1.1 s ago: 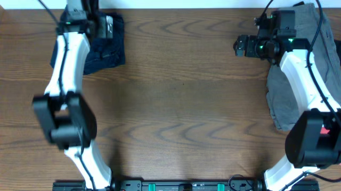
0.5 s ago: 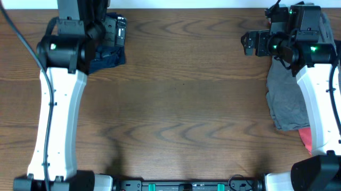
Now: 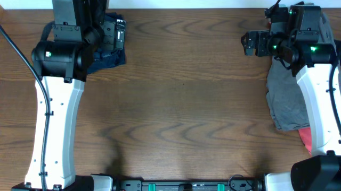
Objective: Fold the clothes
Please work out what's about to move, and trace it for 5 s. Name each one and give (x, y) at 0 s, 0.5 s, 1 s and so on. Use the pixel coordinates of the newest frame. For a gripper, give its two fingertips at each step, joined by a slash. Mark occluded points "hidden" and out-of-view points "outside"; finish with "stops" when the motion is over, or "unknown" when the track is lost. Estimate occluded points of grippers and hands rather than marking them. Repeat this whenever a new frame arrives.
robot's left gripper: (85, 18)/(119, 26) (74, 27)/(110, 33) (78, 83)/(111, 83) (90, 106)/(119, 105) stops
robot's right gripper: (242, 39)/(269, 37) (242, 39)/(269, 37) (242, 39)/(269, 37) (242, 39)/(269, 37) (242, 39)/(269, 37) (242, 39)/(269, 37) (242, 39)/(269, 37) (242, 39)/(269, 37) (247, 57)/(278, 52) (237, 105)/(265, 98) (238, 110)/(266, 105)

